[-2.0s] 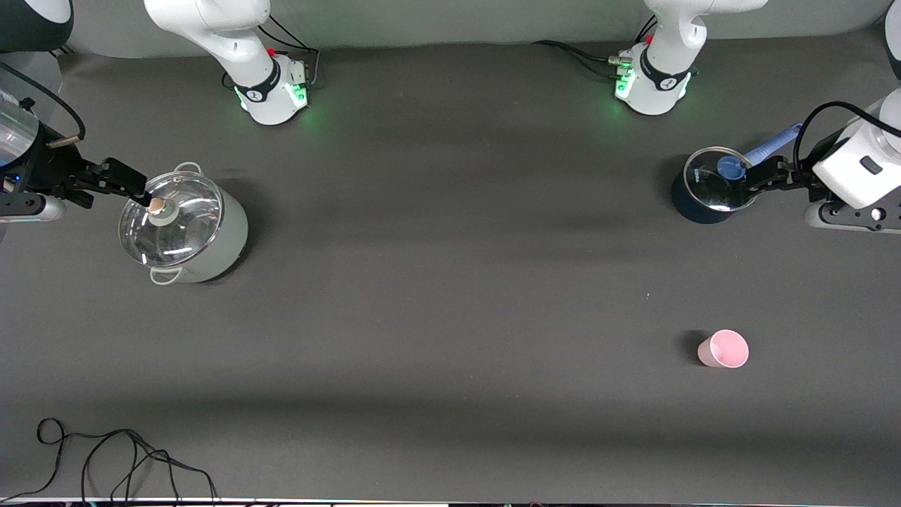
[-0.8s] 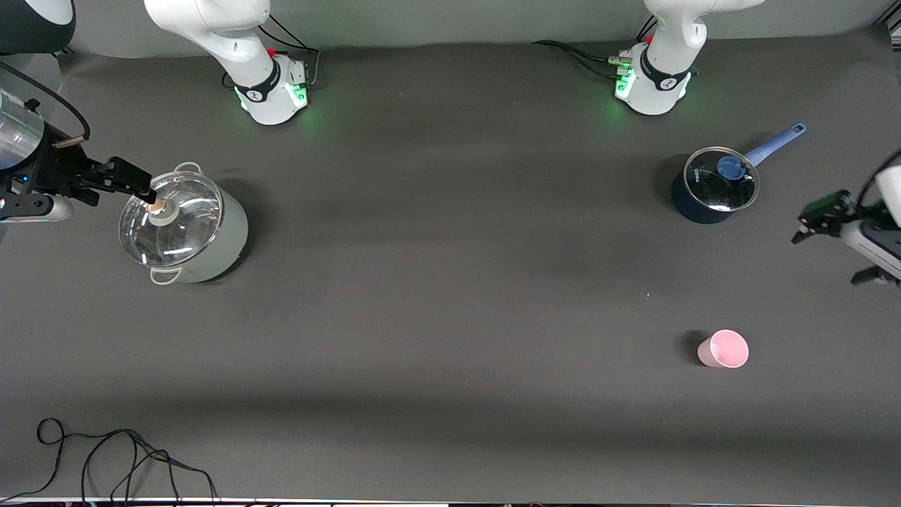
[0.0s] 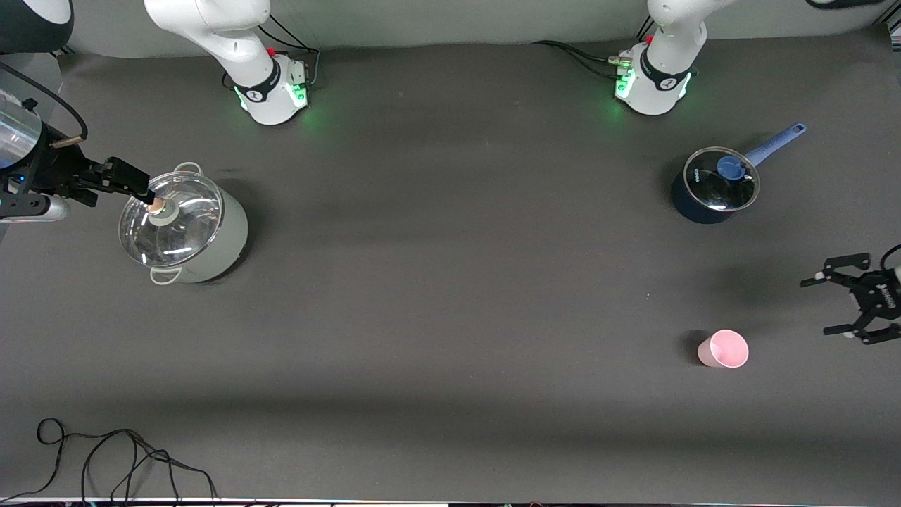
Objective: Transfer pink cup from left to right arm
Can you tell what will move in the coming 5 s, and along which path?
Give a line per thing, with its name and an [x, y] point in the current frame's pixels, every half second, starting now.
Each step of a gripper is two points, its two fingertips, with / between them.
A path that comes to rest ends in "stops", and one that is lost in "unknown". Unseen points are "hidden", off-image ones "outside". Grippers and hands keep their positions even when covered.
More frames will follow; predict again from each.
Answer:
pink cup: [724, 349] [724, 349] [724, 349] [724, 349] [724, 349] [721, 348] [715, 349] [678, 343] [611, 319] [517, 245] [458, 198]
robot's left gripper: [803, 286]/[825, 330] [766, 300]/[783, 341] [741, 308]/[760, 346] [724, 320]/[747, 355] [704, 329]/[727, 364] [698, 333]/[721, 367] [698, 341]/[714, 365] [669, 349]/[688, 375] [583, 315]/[605, 341] [480, 230]/[500, 257] [442, 195]/[462, 223]
robot's right gripper: [98, 201]/[150, 200] [80, 196]/[135, 194] [79, 183]/[135, 181] [76, 186]/[132, 184] [76, 186]/[131, 185] [75, 186]/[131, 185] [75, 186]/[131, 185] [75, 186]/[131, 185] [76, 187]/[132, 185] [77, 187]/[132, 186] [112, 184]/[159, 187]

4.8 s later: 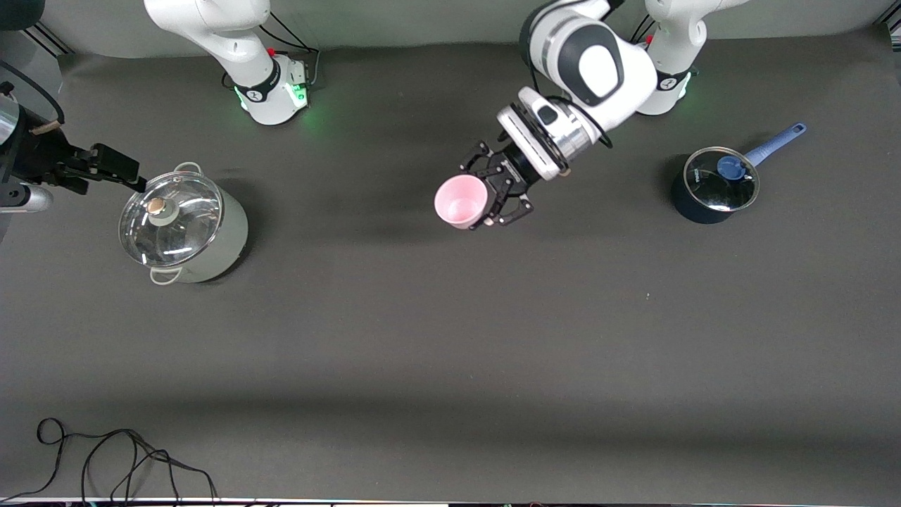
pink cup: [462, 201] [452, 193] [449, 190] [449, 190] [449, 190] [449, 190] [437, 188] [358, 201] [238, 217] [174, 244] [195, 271]
robot's left gripper: [449, 201]/[469, 229] [439, 192]/[460, 221] [435, 189]/[456, 218] [433, 188]/[455, 216] [435, 188]/[456, 217] [435, 189]/[457, 218] [433, 186]/[456, 216] [439, 188]/[472, 228] [487, 244]/[524, 280] [518, 272]/[558, 308] [528, 282]/[566, 320]
robot's right gripper: [89, 189]/[142, 187] [170, 165]/[207, 181] [309, 152]/[337, 188] [388, 160]/[419, 198] [416, 158]/[450, 192] [427, 172]/[441, 186] [429, 178]/[431, 179] [362, 192]/[365, 194] [210, 215]/[213, 215] [138, 243]/[141, 243] [182, 276]/[184, 276]

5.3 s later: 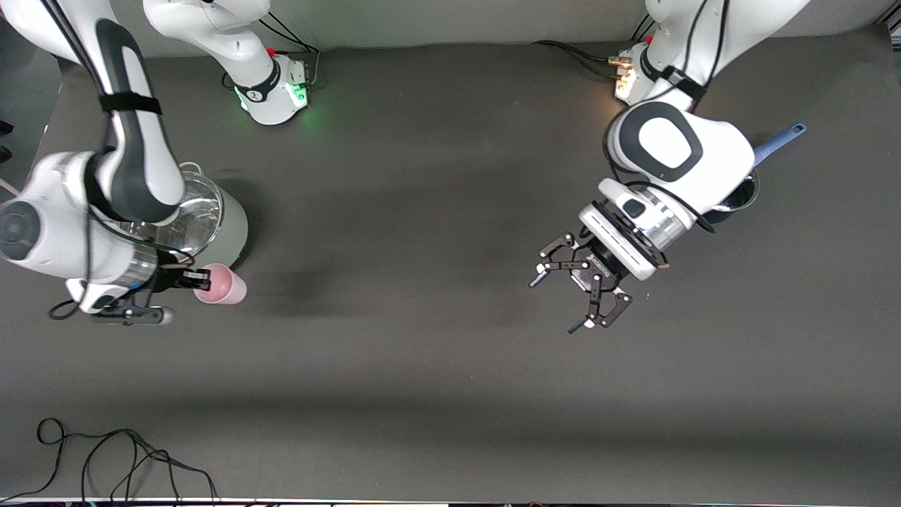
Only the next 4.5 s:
pink cup: [220, 284] [257, 293] [267, 297] stops
robot's left gripper: [531, 290]/[568, 332] [557, 291]/[588, 338] [600, 272]/[629, 318] [646, 255]/[682, 294] [677, 234]/[723, 256] [694, 221]/[747, 228] [741, 221]/[795, 223] [758, 221]/[814, 222] [743, 224]/[799, 224] [744, 224]/[802, 224]
robot's right gripper: [204, 286]/[206, 286] [245, 295]/[247, 295] [253, 298]/[254, 298] [247, 299]/[258, 300] [218, 287]/[252, 290] [163, 235]/[207, 235] [90, 193]/[139, 194] [67, 199]/[118, 196] [55, 209]/[109, 204] [52, 205]/[107, 201]

